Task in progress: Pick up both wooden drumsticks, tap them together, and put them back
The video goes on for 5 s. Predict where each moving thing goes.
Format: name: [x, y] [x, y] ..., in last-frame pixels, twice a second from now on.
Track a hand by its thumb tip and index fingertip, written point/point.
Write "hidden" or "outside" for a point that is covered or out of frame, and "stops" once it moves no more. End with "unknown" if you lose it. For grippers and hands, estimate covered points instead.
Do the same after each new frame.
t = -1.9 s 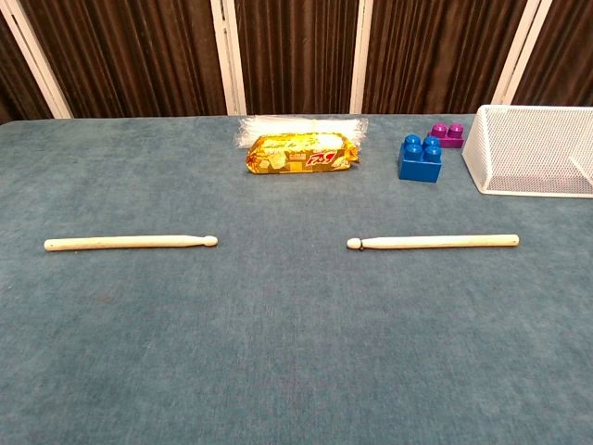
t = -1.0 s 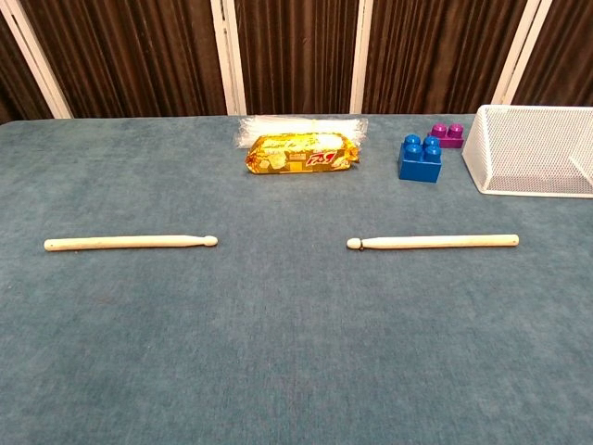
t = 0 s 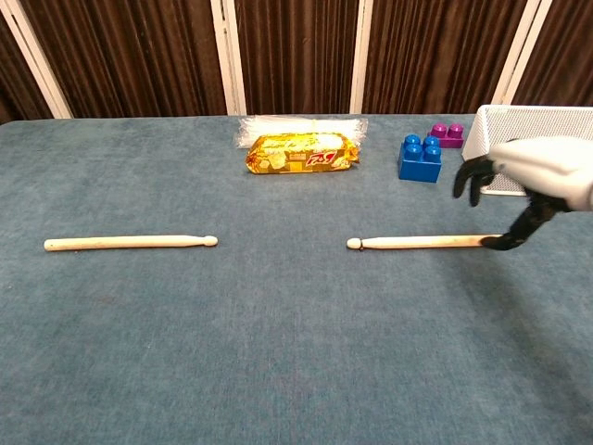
wooden drumstick with black band: [433, 242] [433, 242] [433, 242] [434, 242] [434, 244] [434, 245] [430, 240] [428, 217] [458, 141] [532, 43] hidden
left robot hand: outside outside outside outside outside outside outside outside outside [0, 211]/[11, 181] [34, 225]/[45, 197]
right robot hand: [482, 242]/[457, 196] [454, 240]/[442, 218] [454, 247]/[445, 227] [451, 251]/[445, 235] [449, 252]/[446, 238] [448, 253]/[447, 240] [443, 249]/[442, 235] [444, 229]/[443, 214] [478, 159]/[478, 140] [544, 64]/[547, 40] outside

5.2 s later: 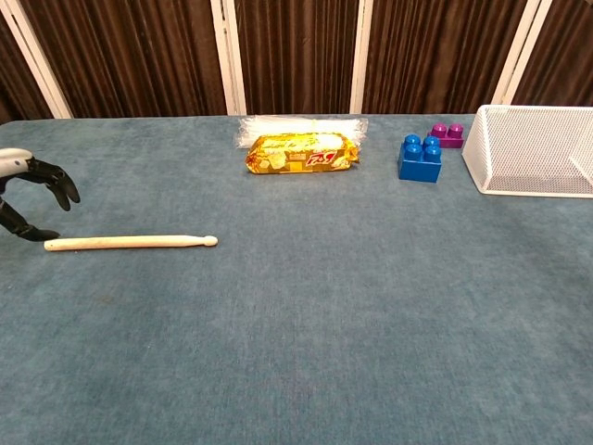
wooden drumstick: [131, 242] [131, 242] [130, 243] [126, 246] [120, 246] [122, 246] [120, 234] [125, 161] [146, 70] [198, 48] [251, 57]
wooden drumstick with black band: hidden hidden hidden hidden hidden hidden hidden [554, 2] [490, 1] [415, 9] [368, 23]
left robot hand: [57, 235]/[68, 209] [87, 248]/[91, 227] [103, 250]/[101, 239] [102, 250]/[94, 244] [96, 256]/[87, 248] [97, 255]/[87, 248] [96, 244]/[85, 235] [97, 179]/[87, 169] [108, 108]/[101, 96] [157, 90]/[150, 75] [214, 94]/[204, 82]
right robot hand: outside outside outside outside outside outside outside [543, 20]/[549, 0] [505, 24]/[511, 0] [435, 33]/[440, 9] [387, 45]/[391, 23]

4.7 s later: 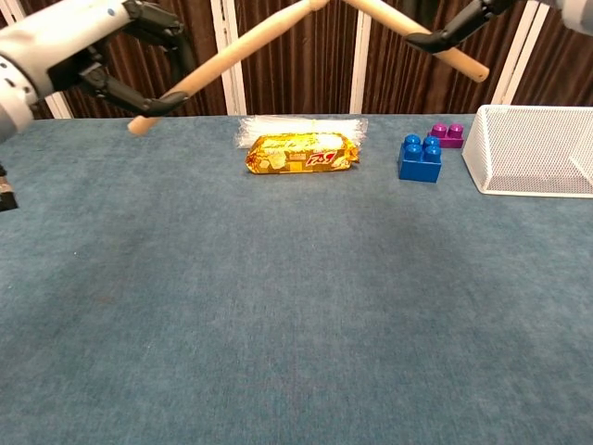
wooden drumstick: [227, 58] [267, 56] [280, 55] [256, 70] [176, 133] [119, 210] [134, 236] [130, 240] [133, 236] [138, 231] [138, 231]
wooden drumstick with black band: [385, 14] [357, 28] [353, 35] [382, 33] [427, 89] [453, 176] [438, 222] [438, 222] [443, 224] [446, 228] [446, 229]
left robot hand: [187, 95]/[178, 82] [232, 93]/[221, 83] [249, 92]/[236, 84] [218, 107]/[207, 98] [139, 157]/[129, 146] [88, 219]/[80, 209] [106, 244]/[97, 235] [98, 243]/[97, 235] [82, 242]/[109, 209] [32, 194]/[75, 135] outside
right robot hand: [406, 38]/[410, 15] [375, 50]/[378, 29] [367, 55]/[371, 34] [397, 53]/[401, 32] [444, 106]/[445, 86] [469, 187]/[466, 170] [452, 230]/[448, 215] [452, 230]/[449, 216] [457, 232]/[454, 218] [468, 232]/[457, 220] [499, 211]/[477, 166]

